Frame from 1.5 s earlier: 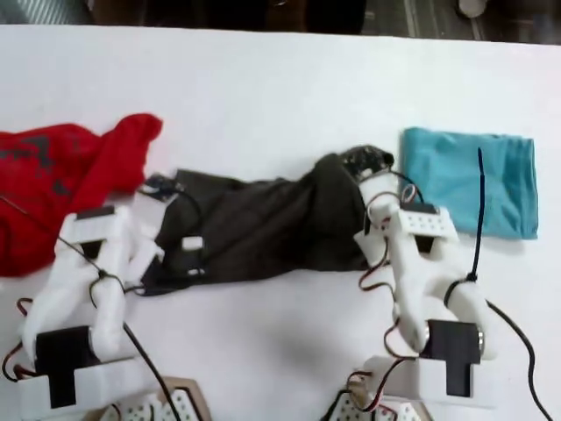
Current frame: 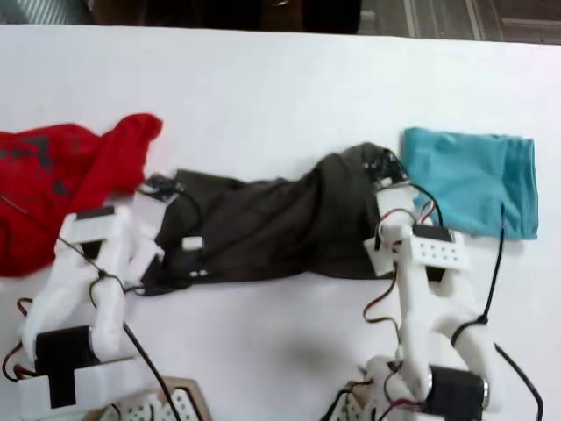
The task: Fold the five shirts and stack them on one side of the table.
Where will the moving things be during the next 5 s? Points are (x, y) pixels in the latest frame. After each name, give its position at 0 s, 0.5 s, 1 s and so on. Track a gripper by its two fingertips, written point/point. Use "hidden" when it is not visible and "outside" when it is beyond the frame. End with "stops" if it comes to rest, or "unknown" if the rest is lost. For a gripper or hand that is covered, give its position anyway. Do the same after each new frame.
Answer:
right gripper: (381, 266)/(394, 261) (385, 265)/(400, 259) (388, 264)/(407, 257) (390, 263)/(411, 256) (391, 262)/(412, 255) (390, 263)/(411, 255) (388, 263)/(409, 256) (385, 266)/(406, 259) (385, 264)/(405, 258) (387, 262)/(402, 256) (387, 262)/(398, 257)

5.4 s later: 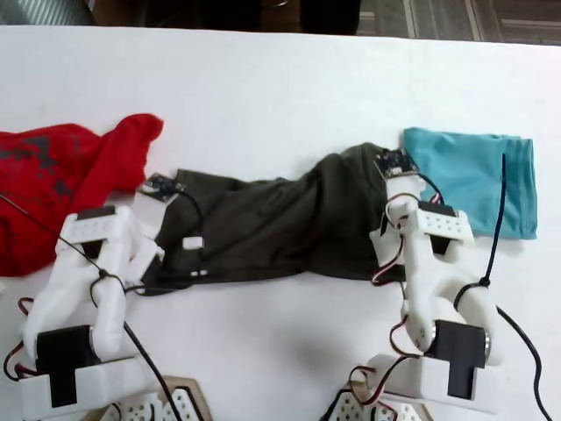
left gripper: (146, 277)/(152, 280) (146, 277)/(152, 280) (146, 277)/(152, 280) (146, 277)/(152, 280) (146, 277)/(152, 280) (146, 277)/(152, 280) (146, 277)/(152, 280) (146, 276)/(152, 279) (149, 264)/(154, 267) (151, 255)/(156, 258) (151, 254)/(156, 258)
right gripper: (387, 262)/(394, 259) (388, 261)/(394, 259) (388, 261)/(394, 259) (391, 262)/(396, 259) (393, 262)/(398, 259) (394, 265)/(399, 262) (392, 268)/(397, 265) (405, 252)/(411, 250) (399, 257)/(412, 252) (392, 264)/(410, 255) (384, 274)/(402, 260)

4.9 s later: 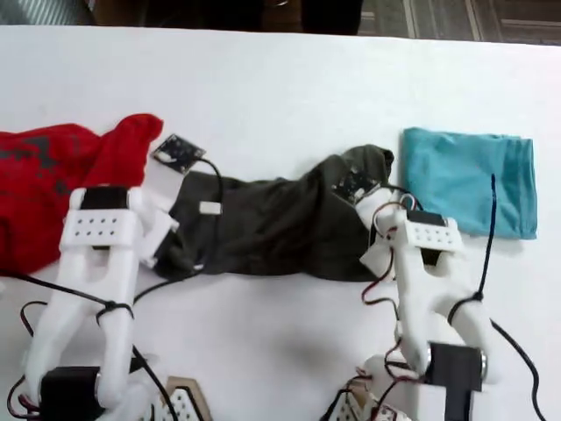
left gripper: (151, 255)/(156, 259) (152, 251)/(157, 254) (152, 251)/(157, 254) (152, 251)/(157, 254) (152, 251)/(157, 254) (152, 232)/(158, 235) (152, 213)/(158, 216) (153, 212)/(160, 215) (154, 210)/(160, 212) (154, 210)/(160, 212) (160, 233)/(166, 236)
right gripper: (383, 273)/(401, 260) (390, 280)/(406, 263) (393, 273)/(408, 257) (397, 265)/(410, 252) (407, 254)/(414, 247) (419, 238)/(426, 233) (431, 221)/(438, 218) (403, 246)/(422, 240) (390, 266)/(406, 257) (389, 261)/(395, 257) (394, 268)/(400, 265)

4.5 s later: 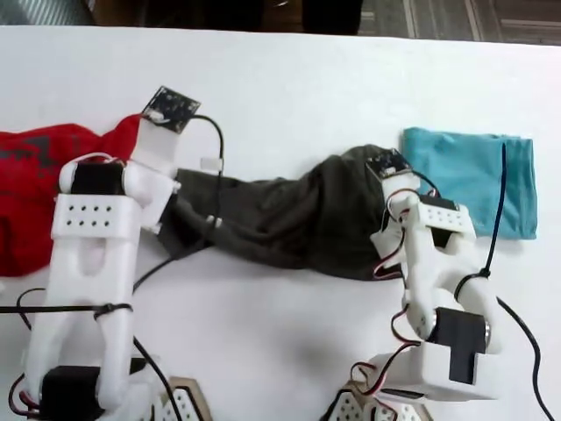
dark olive shirt: (286, 218) (284, 221) (283, 224) (281, 227) (281, 226) (283, 227) stops
left gripper: (154, 210)/(160, 212) (160, 233)/(166, 236) (165, 257)/(171, 260) (171, 281)/(176, 284) (171, 281)/(176, 284) (171, 281)/(176, 284) (171, 282)/(177, 285) (172, 284)/(177, 288) (172, 293)/(177, 296) stops
right gripper: (389, 261)/(395, 257) (394, 268)/(400, 265) (398, 275)/(404, 272) (402, 282)/(408, 280) (394, 277)/(400, 275) (405, 278)/(411, 276) (413, 283)/(419, 282) (419, 290)/(426, 289) (421, 296)/(430, 295) (410, 291)/(424, 289) (411, 291)/(427, 290)

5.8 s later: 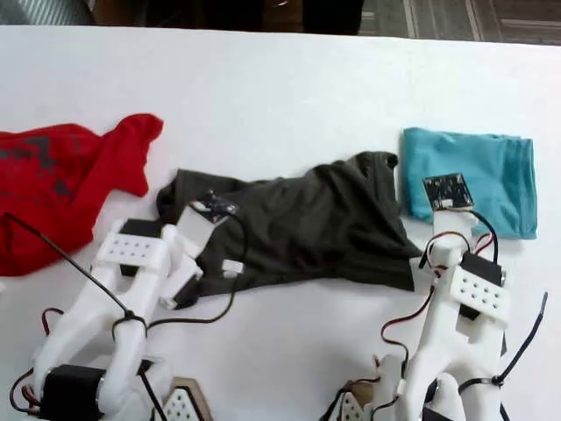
dark olive shirt: (285, 230) (284, 229) (295, 199) (231, 195) (231, 210) (229, 210) (228, 210) (226, 210) (226, 211) (226, 213) (224, 205)
left gripper: (172, 295)/(177, 298) (171, 283)/(176, 287) (146, 208)/(152, 211) (75, 127)/(82, 131) (89, 190)/(96, 193) (82, 200)/(89, 203) (75, 210)/(82, 212) (67, 220)/(75, 222) (67, 220)/(75, 222) (67, 220)/(75, 222) (77, 229)/(84, 231)
right gripper: (417, 282)/(423, 282) (415, 283)/(421, 283) (440, 175)/(448, 174) (494, 97)/(503, 96) (344, 187)/(359, 182) (316, 204)/(332, 197) (288, 221)/(305, 213) (259, 238)/(279, 228) (262, 247)/(280, 238) (258, 248)/(265, 244) (295, 203)/(302, 199)

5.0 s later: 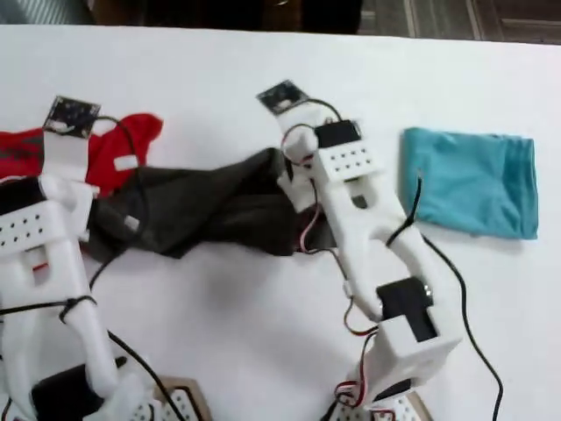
left gripper: (77, 229)/(84, 231) (85, 239)/(92, 240) stops
right gripper: (295, 203)/(302, 199) (287, 216)/(300, 209) (276, 228)/(295, 216) (261, 245)/(281, 232) (257, 246)/(277, 233) (254, 245)/(274, 232) (256, 236)/(275, 224) (268, 240)/(278, 233) (274, 225)/(281, 220) (277, 219)/(284, 214) (276, 255)/(284, 250)

